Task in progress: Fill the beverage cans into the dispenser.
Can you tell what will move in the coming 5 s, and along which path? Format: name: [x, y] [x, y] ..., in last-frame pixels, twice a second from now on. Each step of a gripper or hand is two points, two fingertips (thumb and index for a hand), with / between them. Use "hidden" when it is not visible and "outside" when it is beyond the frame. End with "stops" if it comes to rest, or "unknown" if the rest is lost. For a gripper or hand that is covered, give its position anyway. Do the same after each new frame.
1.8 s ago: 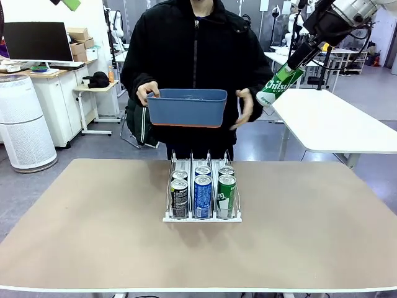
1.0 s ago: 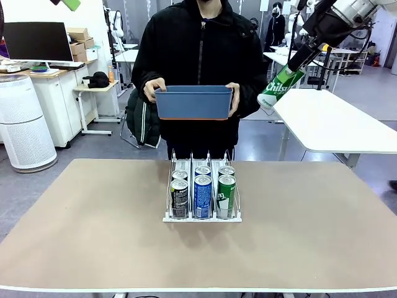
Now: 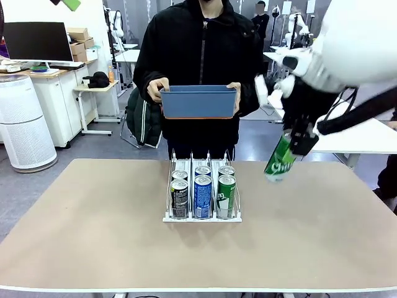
green Chilsung cider can: [282, 156] [273, 173] [262, 185] [252, 188] [241, 192] [231, 188] [227, 190] stops
green Chilsung cider can: [226, 197] [226, 197] [226, 197] [226, 197] [226, 197] [226, 195] [225, 192] [225, 189] [225, 187] stops
green Chilsung cider can: [226, 186] [226, 186] [226, 186] [226, 186] [226, 186] [225, 184] [225, 183] [223, 181] [223, 179] stops
robot's right gripper: [284, 143]/[288, 157] [267, 171]/[273, 187] [266, 172]/[272, 188] [254, 175]/[259, 191] [240, 181]/[244, 196] [231, 177]/[234, 191] [227, 179]/[229, 193] [229, 177]/[231, 192] [229, 181]/[231, 196] [230, 180]/[231, 194] [232, 181]/[234, 194]

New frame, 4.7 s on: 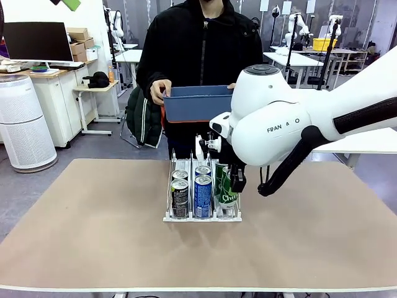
green Chilsung cider can: [230, 189] [229, 192] [229, 195] [228, 196] stops
robot's right gripper: [231, 179]/[232, 193] [232, 183]/[233, 197] [231, 185]/[232, 199] [230, 182]/[232, 204] [229, 168]/[231, 191] [228, 160]/[229, 183] [230, 159]/[230, 181] [230, 160]/[230, 182] [252, 122]/[249, 139] [287, 43]/[279, 54] [305, 10]/[293, 16]

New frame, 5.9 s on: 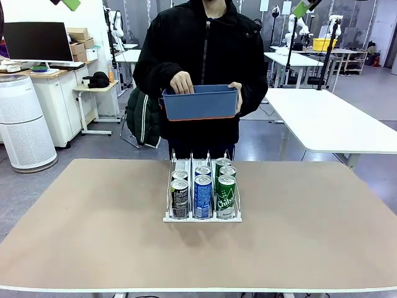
black Pepsi can: hidden hidden hidden [194, 86] [192, 70] [159, 66] [130, 66] [122, 77] [122, 80] stops
hand on the left: [193, 92]/[188, 95] [194, 91]/[188, 93] [194, 89]/[188, 92] [194, 83]/[189, 88] [188, 66]/[195, 73] [164, 64]/[157, 70] [143, 66]/[124, 71] [136, 77]/[116, 84] [137, 79]/[117, 87] stops
robot's right gripper: [308, 9]/[296, 15] [315, 8]/[303, 14] [322, 10]/[310, 16] stops

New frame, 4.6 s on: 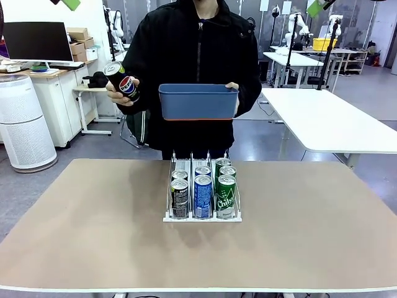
robot's left gripper: [76, 10]/[60, 3] [77, 10]/[60, 3] [95, 38]/[76, 32] [115, 60]/[95, 54] [124, 65]/[105, 57] [124, 71]/[106, 61] [123, 81]/[106, 71] [125, 83]/[108, 73] [126, 85]/[109, 76] [122, 84]/[118, 82] [126, 84]/[115, 78]

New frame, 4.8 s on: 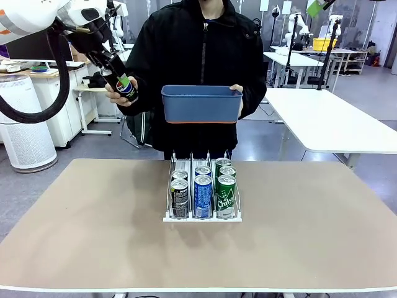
black Pepsi can: [120, 83] [120, 83] [120, 83] [120, 83] [120, 84] [120, 84] [120, 84] [120, 87] [130, 99] [145, 113] [149, 120]
hand on the left: [135, 80]/[114, 91] [134, 80]/[113, 91] [133, 79]/[112, 91] [134, 79]/[111, 91] [134, 76]/[102, 91] [136, 77]/[100, 95] [136, 79]/[109, 102] [149, 81]/[137, 107] [166, 87]/[163, 111] stops
robot's left gripper: [126, 84]/[115, 78] [125, 84]/[114, 78] [125, 85]/[114, 78] [125, 85]/[114, 78] [125, 85]/[114, 79] [125, 85]/[115, 79] [125, 85]/[115, 79] [125, 85]/[115, 79] [136, 103]/[129, 95] [151, 121]/[149, 110] [151, 124]/[150, 113]

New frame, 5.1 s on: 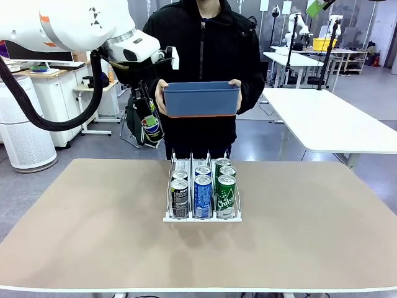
black Pepsi can: [150, 122] [176, 140] [177, 161] [178, 183] [178, 186] [187, 198] [191, 203] [187, 200] [181, 196] [176, 194] [178, 194]
robot's left gripper: [152, 124]/[151, 114] [175, 141]/[178, 130] [190, 167]/[192, 154] [180, 191]/[181, 176] [180, 192]/[181, 177] [188, 206]/[190, 190] [193, 210]/[195, 194] [187, 211]/[190, 195] [182, 203]/[183, 187] [176, 201]/[176, 185] [179, 202]/[179, 187]

